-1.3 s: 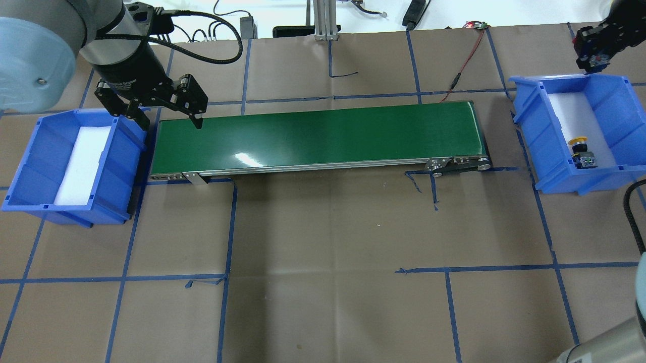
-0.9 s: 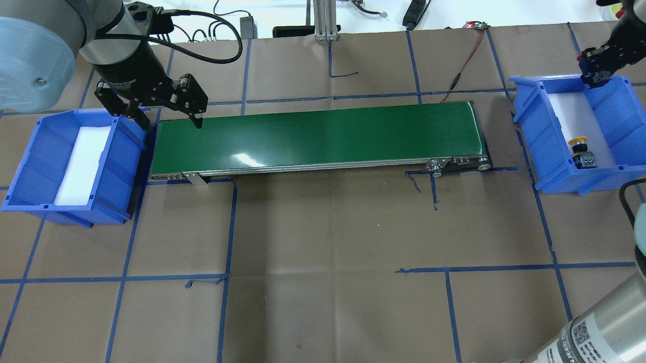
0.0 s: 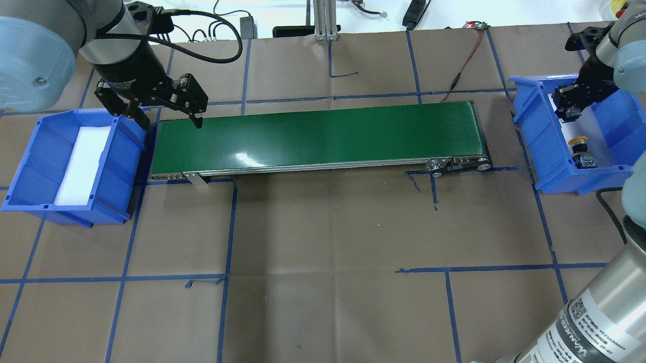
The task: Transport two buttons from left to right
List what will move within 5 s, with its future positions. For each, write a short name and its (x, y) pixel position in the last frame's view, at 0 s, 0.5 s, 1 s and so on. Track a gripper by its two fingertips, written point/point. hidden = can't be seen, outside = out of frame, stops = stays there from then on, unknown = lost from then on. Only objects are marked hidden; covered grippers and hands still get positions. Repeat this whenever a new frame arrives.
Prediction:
robot's right gripper: (560, 113)/(576, 111) (556, 118)/(572, 116) (551, 113)/(586, 107) (572, 82)/(613, 75) (586, 42)/(638, 33) (486, 61)/(538, 59) (420, 108)/(473, 107) (428, 129)/(484, 129) (427, 130)/(482, 129) (427, 129)/(483, 128) (427, 123)/(483, 122)

